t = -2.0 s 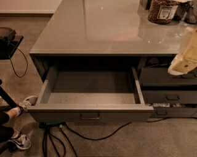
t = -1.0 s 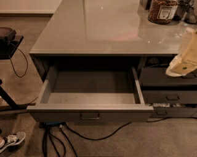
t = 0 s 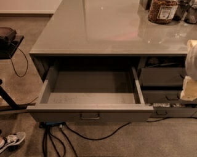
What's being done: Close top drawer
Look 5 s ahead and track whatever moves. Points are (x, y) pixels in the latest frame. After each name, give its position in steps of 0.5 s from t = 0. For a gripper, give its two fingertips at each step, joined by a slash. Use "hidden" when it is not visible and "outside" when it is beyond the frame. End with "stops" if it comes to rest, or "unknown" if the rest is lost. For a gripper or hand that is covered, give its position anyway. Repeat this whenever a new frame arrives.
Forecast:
robot gripper: (182, 98)/(189, 42) outside outside outside outside outside outside (196, 156)/(178, 102) (182, 156)/(163, 114) (160, 156)/(143, 114) (154, 156)/(138, 109)

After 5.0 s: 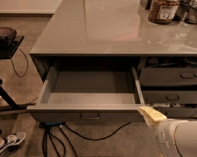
robot gripper: (154, 156)/(138, 109) (151, 156)/(134, 106) (142, 154)/(125, 98) (142, 151)/(124, 100) (147, 154)/(138, 102) (142, 156)/(142, 105) (140, 156)/(140, 107) (136, 156)/(134, 113) (132, 156)/(129, 115) (127, 155)/(125, 114) (124, 150)/(122, 111)

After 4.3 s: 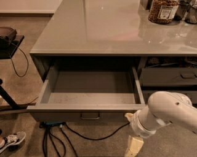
gray drawer with metal handle: (91, 92) (91, 89) (91, 87) (91, 85) (91, 81) (91, 78) (92, 76) (92, 76) (92, 75) stops
robot gripper: (128, 156)/(126, 115) (125, 152)/(123, 112) (122, 147)/(120, 109) (117, 137)/(115, 103) (113, 131)/(112, 97) (111, 121)/(111, 89) (115, 113)/(118, 84) (121, 107)/(125, 82) (121, 97)/(123, 85) (121, 91)/(123, 83) (121, 85)/(123, 81)

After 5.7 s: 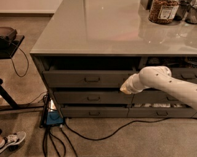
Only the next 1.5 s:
robot gripper: (121, 90)/(124, 85) (119, 93)/(123, 83) (118, 98)/(125, 79) (118, 102)/(127, 75)

